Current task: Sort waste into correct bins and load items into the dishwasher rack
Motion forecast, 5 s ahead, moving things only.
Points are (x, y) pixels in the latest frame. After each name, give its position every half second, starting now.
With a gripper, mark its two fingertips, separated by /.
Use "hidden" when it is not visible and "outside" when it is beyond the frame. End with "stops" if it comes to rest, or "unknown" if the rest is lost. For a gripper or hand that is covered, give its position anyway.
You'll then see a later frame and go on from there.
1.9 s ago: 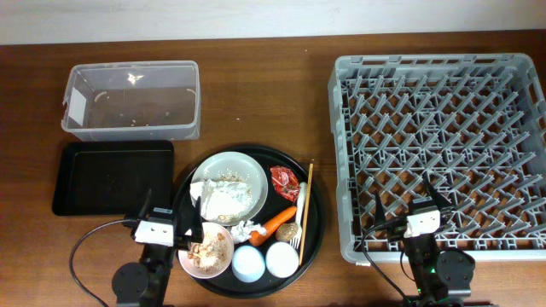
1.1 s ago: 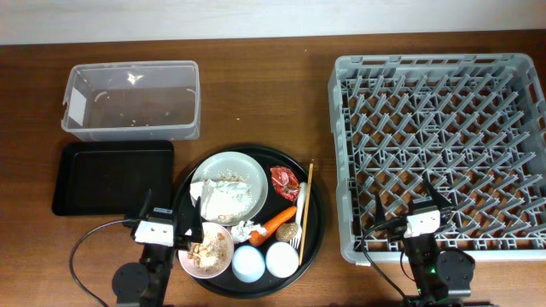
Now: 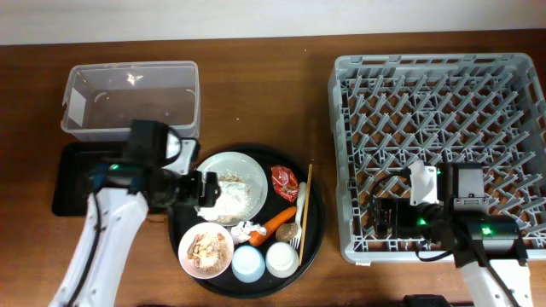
large crumpled white napkin: (219, 199) (217, 181) hidden hidden (142, 111) (142, 111) hidden (142, 111) stops
red wrapper: (285, 182) (285, 182) (285, 182) (285, 182) (285, 182) hidden hidden (165, 90) stops
white cup: (282, 259) (282, 259) (282, 259) (282, 259) (282, 259) (282, 259) (282, 259) (282, 259) (283, 259) (284, 259) (333, 203)
robot's left gripper: (174, 192)/(214, 192) (214, 182)/(214, 182) (165, 91)/(168, 90) (261, 151)/(298, 161) (284, 189)/(305, 191) (289, 191)/(290, 191) (169, 100)/(169, 100) (131, 142)/(172, 130) (137, 185)/(180, 173) stops
robot's right gripper: (369, 211)/(410, 211) (369, 211)/(409, 211) (369, 213)/(409, 213) (369, 213)/(409, 214) (369, 213)/(409, 214) (369, 213)/(409, 214) (369, 213)/(409, 213) (369, 213)/(409, 213) (276, 261)/(309, 233) (271, 265)/(294, 242) (279, 243)/(299, 226)

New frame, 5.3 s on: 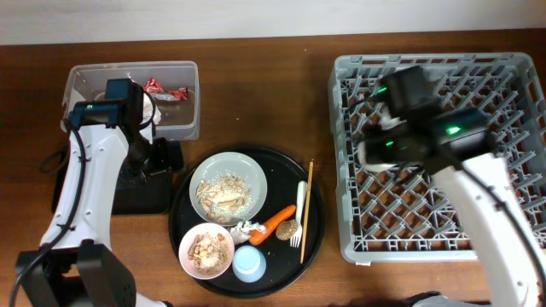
white cup: (377, 153) (515, 173) (514, 200) (515, 201) (516, 201) (516, 200) (516, 200) (516, 200) (516, 200) (516, 200) hidden
light blue cup: (248, 263) (248, 263) (248, 263) (248, 264) (248, 265) (351, 199) (491, 135) (527, 153) (522, 157) stops
robot's left gripper: (137, 184)/(180, 171) (137, 183)/(180, 170) (137, 183)/(180, 170) (138, 183)/(181, 170) (137, 183)/(181, 170) (137, 183)/(181, 170) (138, 183)/(181, 170) (138, 183)/(181, 170) (138, 183)/(181, 170) (205, 173)/(247, 176) (249, 186)/(275, 193)
robot's right gripper: (372, 146)/(401, 145) (541, 173)/outside (501, 171)/(532, 206) (271, 234)/(302, 202) (236, 277)/(254, 249) (259, 228)/(278, 211) (530, 135)/outside (523, 139)/outside (453, 127)/(493, 151) (351, 177)/(393, 176) (399, 169)/(446, 177)

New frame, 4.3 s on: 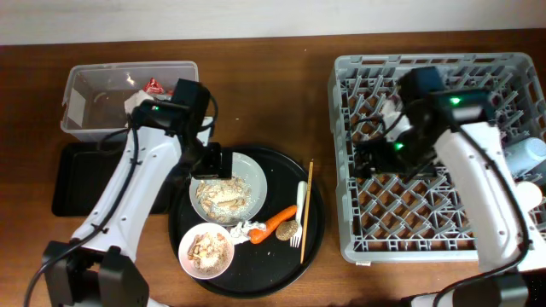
grey plate: (229, 188) (229, 188) (229, 188) (219, 176) (207, 162) (155, 167) (136, 160) (152, 154) (228, 166) (240, 179) (234, 181)
pink bowl: (206, 251) (206, 251) (206, 251) (200, 246) (193, 241) (192, 240) (192, 240) (192, 240) (192, 240) (194, 242) (196, 244)
small crumpled white tissue: (247, 231) (247, 231) (247, 231) (241, 228) (234, 225) stops
orange carrot: (273, 224) (273, 224) (273, 224) (268, 222) (262, 220) stops
round brown food piece: (288, 229) (288, 229) (288, 229) (282, 229) (276, 229) (275, 229) (275, 229) (275, 229) (275, 229) stops
pale rice and food scraps: (224, 196) (224, 196) (224, 196) (213, 183) (199, 166) (148, 177) (136, 182) stops
rice and brown shell scraps: (207, 251) (207, 251) (207, 251) (202, 247) (196, 241) (195, 240) (195, 240) (195, 240) (195, 241) (196, 243) (197, 245)
robot's left gripper: (182, 175)/(226, 174) (246, 185)/(279, 194) (256, 189)/(277, 197) (260, 194)/(260, 194) (254, 179)/(254, 179) (188, 159)/(188, 159) (149, 148)/(149, 148) (149, 140)/(149, 140) (266, 177)/(266, 177) (189, 153)/(212, 155) (108, 168)/(135, 156)
robot's right gripper: (358, 174)/(401, 175) (398, 169)/(445, 177) (399, 169)/(446, 177) (399, 169)/(446, 177) (399, 169)/(446, 177) (399, 169)/(446, 177) (400, 171)/(446, 179) (401, 173)/(448, 181) (401, 174)/(448, 182) (366, 170)/(408, 169) (253, 186)/(284, 174)

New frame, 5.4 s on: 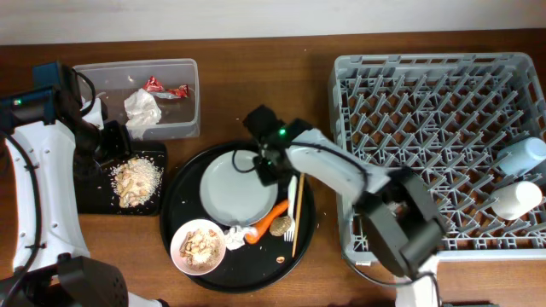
grey plate: (239, 188) hidden hidden (499, 96) (495, 96) (468, 94) (465, 94) hidden (467, 94) stops
robot's left gripper: (108, 168)/(135, 156) (108, 168)/(136, 156) (108, 169)/(136, 157) (108, 168)/(136, 156) (108, 168)/(136, 156) (108, 168)/(136, 156) (108, 168)/(136, 156) (108, 170)/(136, 157) (182, 198)/(213, 198) (211, 263)/(236, 271) (220, 264)/(224, 265)
robot's right gripper: (272, 174)/(273, 174) outside (543, 71)/(544, 71) (462, 86)/(471, 85) (541, 98)/(541, 98) (466, 92)/(473, 95) (421, 99)/(432, 98) (415, 110)/(425, 110) (352, 161)/(380, 157) (357, 161)/(386, 157) (358, 164)/(386, 161)

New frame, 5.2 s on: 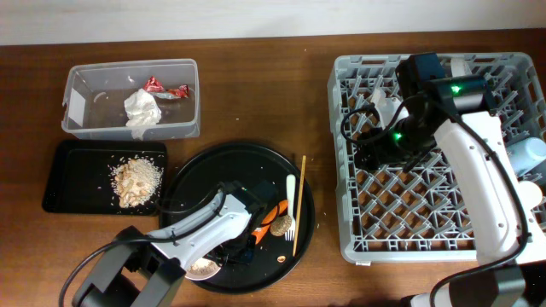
pink bowl: (198, 252) (183, 199) (143, 173) (112, 155) (103, 147) (107, 153) (104, 148) (156, 155) (214, 172) (220, 182) (265, 160)
rice and brown shell scraps: (200, 252) (183, 200) (143, 178) (113, 169) (109, 173) (118, 189) (118, 189) (118, 189) hidden hidden hidden
robot's left gripper: (221, 263)/(221, 263) (210, 207)/(210, 207) (170, 170)/(170, 170) (121, 145)/(121, 145) (121, 146)/(121, 146) (120, 154)/(120, 154) (117, 152)/(117, 152) (141, 150)/(141, 150) (238, 193)/(238, 193) (124, 201)/(160, 187) (118, 204)/(154, 187)
robot's right gripper: (358, 165)/(386, 161) (359, 166)/(387, 162) (361, 168)/(389, 164) (361, 168)/(389, 165) (361, 169)/(390, 166) (362, 171)/(390, 167) (362, 172)/(390, 168) (362, 172)/(390, 169) (362, 173)/(391, 169) (284, 173)/(313, 160) (251, 186)/(251, 186)

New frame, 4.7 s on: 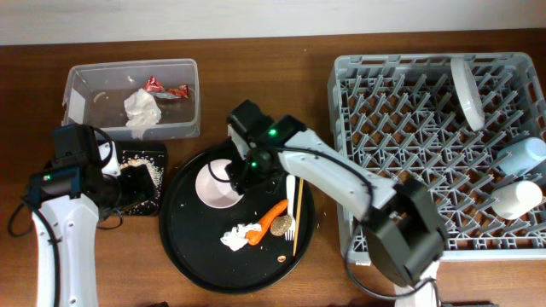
pink bowl: (220, 183) (295, 145) (370, 106) (415, 84) (413, 86) (401, 93) (386, 102) (377, 107) stops
small crumpled white tissue: (240, 236) (240, 236) (240, 236) (240, 236) (240, 236) (240, 236) (240, 236) (239, 237) (224, 182) (201, 99) hidden
robot's left gripper: (118, 204)/(153, 187) (119, 203)/(154, 187) (121, 203)/(156, 186) (121, 201)/(156, 185) (121, 200)/(156, 184) (121, 200)/(156, 184) (121, 200)/(156, 184) (194, 201)/(235, 206) (234, 248)/(235, 248) (177, 97)/(180, 97) (227, 172)/(266, 182)
robot's right gripper: (234, 186)/(258, 174) (321, 118)/(321, 118) (463, 67)/(463, 67) (429, 91)/(429, 91) (425, 89)/(425, 89) (426, 91)/(426, 91) (361, 115)/(379, 112) (411, 150)/(450, 165) stops

